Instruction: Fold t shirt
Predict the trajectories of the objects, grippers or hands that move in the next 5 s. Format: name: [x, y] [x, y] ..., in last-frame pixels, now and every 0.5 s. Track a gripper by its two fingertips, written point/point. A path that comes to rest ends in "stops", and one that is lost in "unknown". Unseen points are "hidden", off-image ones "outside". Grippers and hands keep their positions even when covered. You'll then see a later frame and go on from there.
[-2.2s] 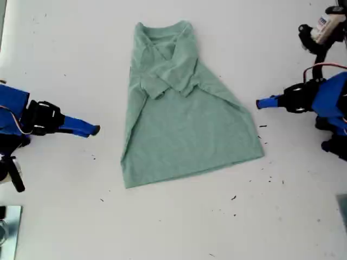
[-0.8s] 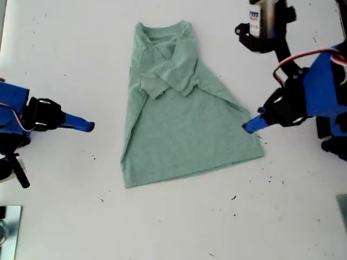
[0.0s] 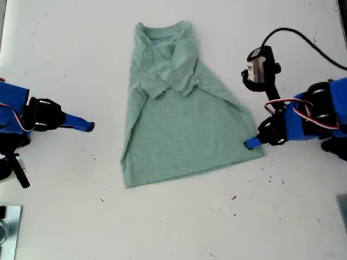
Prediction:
green t-shirt: [179, 114] [184, 115] [187, 116] [182, 114] [178, 113] [178, 113] [178, 113] [178, 113] [178, 113] [174, 113] [166, 113]
robot's left gripper: [92, 131]/[92, 131] [92, 131]/[92, 131] [92, 131]/[92, 131] [92, 131]/[92, 131] [92, 131]/[92, 131] [92, 131]/[93, 131] [92, 131]/[92, 131] [99, 143]/[99, 143] [125, 165]/[145, 168] [125, 167]/[147, 170] [122, 160]/[122, 160]
robot's right gripper: [259, 131]/[249, 139] [258, 135]/[256, 137] [253, 129]/[252, 130] [206, 144]/[205, 145] [212, 157]/[195, 174] [257, 116]/[255, 117] [267, 118]/[266, 118] stops

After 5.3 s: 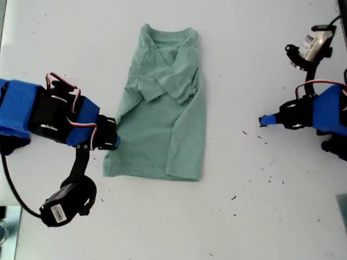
green t-shirt: [162, 113] [181, 109] [181, 115] [181, 115] [181, 115] [181, 115] [181, 115] [181, 115] [178, 122] [169, 148] [163, 160]
robot's left gripper: [115, 148]/[116, 148] [186, 158]/[187, 158] [181, 152]/[197, 157] [100, 112]/[100, 112] [88, 132]/[88, 132] [115, 153]/[131, 155] [163, 179]/[180, 185] [174, 170]/[189, 175] [177, 170]/[177, 170] [169, 227]/[169, 227] [159, 211]/[159, 211]
robot's right gripper: [265, 120]/[264, 120] [265, 120]/[264, 120] [265, 120]/[264, 120] [265, 120]/[264, 120] [265, 120]/[264, 120] [261, 135]/[243, 142] [242, 161]/[222, 169] [234, 166]/[216, 172] [223, 169]/[222, 170] [227, 199]/[226, 200] [194, 157]/[193, 158]

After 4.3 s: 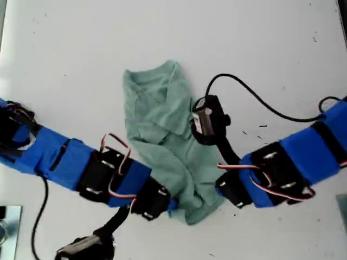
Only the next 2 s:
green t-shirt: [171, 141] [164, 162] [161, 153] [157, 141] [155, 133]
robot's left gripper: [175, 205]/[175, 205] [164, 229]/[165, 229] [149, 145]/[149, 145] [110, 97]/[122, 87] [89, 100]/[92, 91]
robot's right gripper: [222, 184]/[221, 185] [217, 189]/[216, 190] [172, 111]/[172, 111] [199, 54]/[176, 63] [261, 62]/[248, 63]

